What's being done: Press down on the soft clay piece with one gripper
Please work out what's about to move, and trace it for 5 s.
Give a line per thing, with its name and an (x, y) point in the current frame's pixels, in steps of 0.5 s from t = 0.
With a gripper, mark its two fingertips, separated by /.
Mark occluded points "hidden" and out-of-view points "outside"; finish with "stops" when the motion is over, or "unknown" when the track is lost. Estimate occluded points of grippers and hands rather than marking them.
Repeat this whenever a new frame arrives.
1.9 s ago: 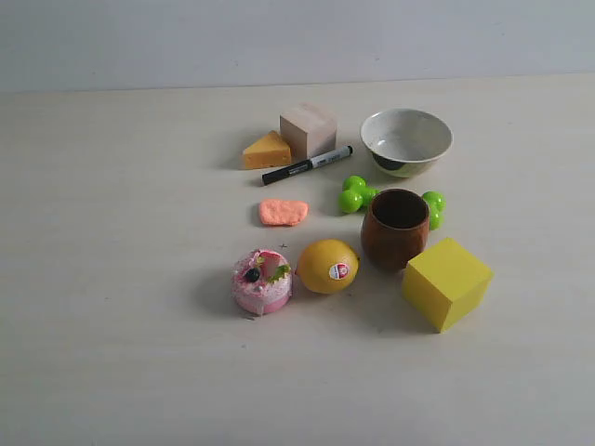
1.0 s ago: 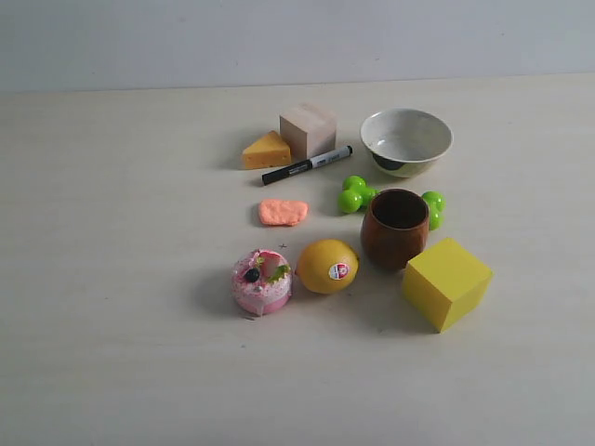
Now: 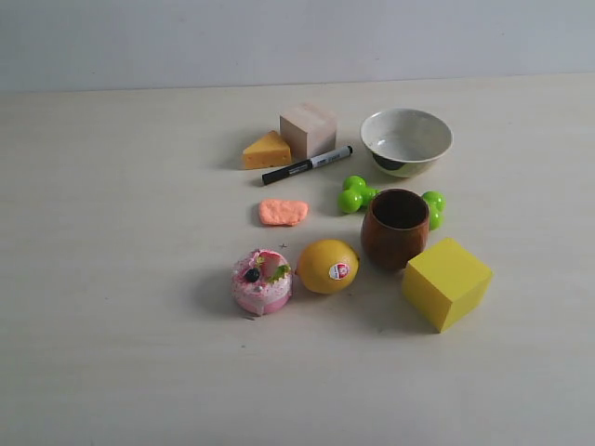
black robot gripper: outside outside (243, 118)/(247, 119) (257, 151)/(261, 151) (280, 191)/(284, 191) (282, 193)/(286, 193) (284, 202)/(288, 202) (280, 210)/(285, 210) (277, 214)/(282, 214) stops

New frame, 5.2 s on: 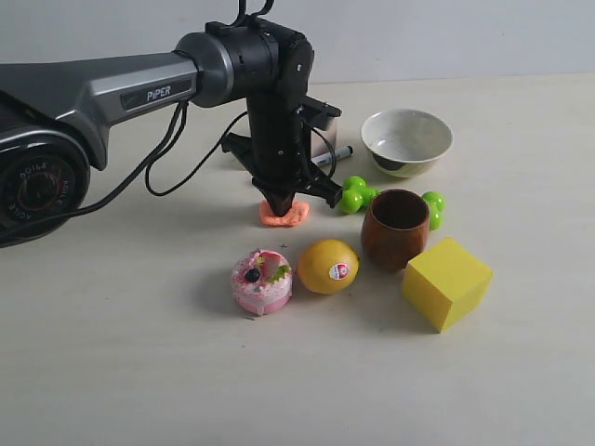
black robot gripper: (278, 216)/(283, 216) (278, 216)/(283, 216) (278, 216)/(283, 216) (278, 216)/(283, 216) (278, 216)/(283, 216) (279, 219)/(284, 219) (280, 222)/(285, 222) (272, 215)/(285, 221) (279, 188)/(284, 189) (240, 169)/(244, 166) (204, 147)/(208, 143)

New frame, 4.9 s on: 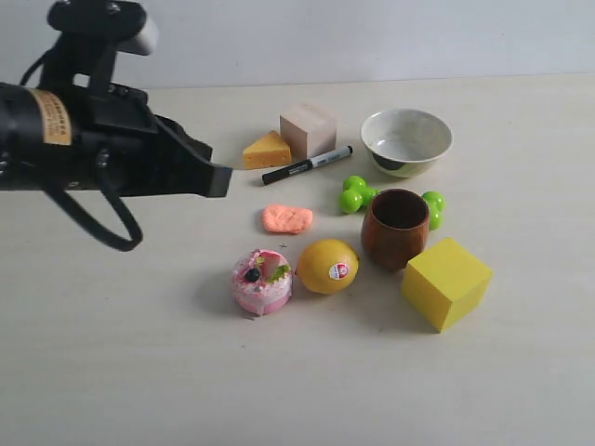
black robot gripper: (208, 153)/(212, 149) (187, 124)/(191, 119) outside outside outside outside outside outside outside outside outside

